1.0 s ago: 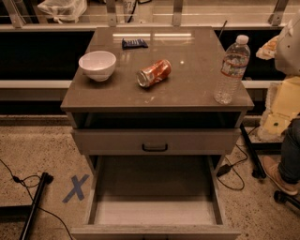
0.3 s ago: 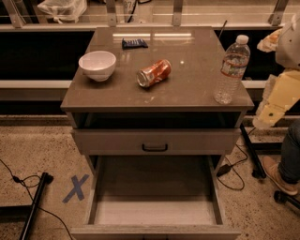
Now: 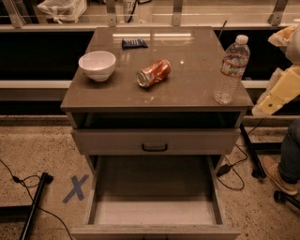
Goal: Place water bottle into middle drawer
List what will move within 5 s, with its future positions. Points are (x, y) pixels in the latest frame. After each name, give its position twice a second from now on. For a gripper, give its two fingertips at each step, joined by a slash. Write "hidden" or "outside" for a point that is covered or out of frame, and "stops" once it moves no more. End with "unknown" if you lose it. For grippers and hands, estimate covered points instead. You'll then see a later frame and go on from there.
clear plastic water bottle: (232, 70) (232, 70) (232, 70) (232, 70) (232, 70) (229, 67) (235, 61) (233, 86) (228, 100) (208, 121) (188, 143)
robot gripper with cream fingers: (255, 113)/(270, 40) (253, 97)/(283, 43) (243, 85)/(278, 44) (231, 77)/(263, 45) (221, 71)/(247, 48) (218, 65)/(235, 49) (224, 60)/(239, 44) (221, 86)/(235, 65) (215, 100)/(229, 78) (197, 122)/(210, 102) (179, 143)/(190, 125)

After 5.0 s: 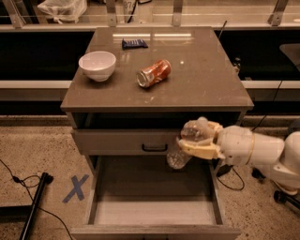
clear plastic water bottle: (188, 143) (184, 149) (180, 169) (178, 184) (177, 186) (176, 189) (176, 192) (175, 195) (175, 197) (173, 196) (172, 196)
robot gripper with cream fingers: (179, 143)/(190, 125) (175, 150)/(185, 131) (172, 172)/(179, 153) (171, 189)/(174, 169) (170, 191)/(172, 172) (168, 195)/(171, 176) (168, 198)/(170, 180) (168, 201)/(170, 183) (168, 203)/(169, 186) (168, 206)/(170, 181) (171, 218)/(175, 170)

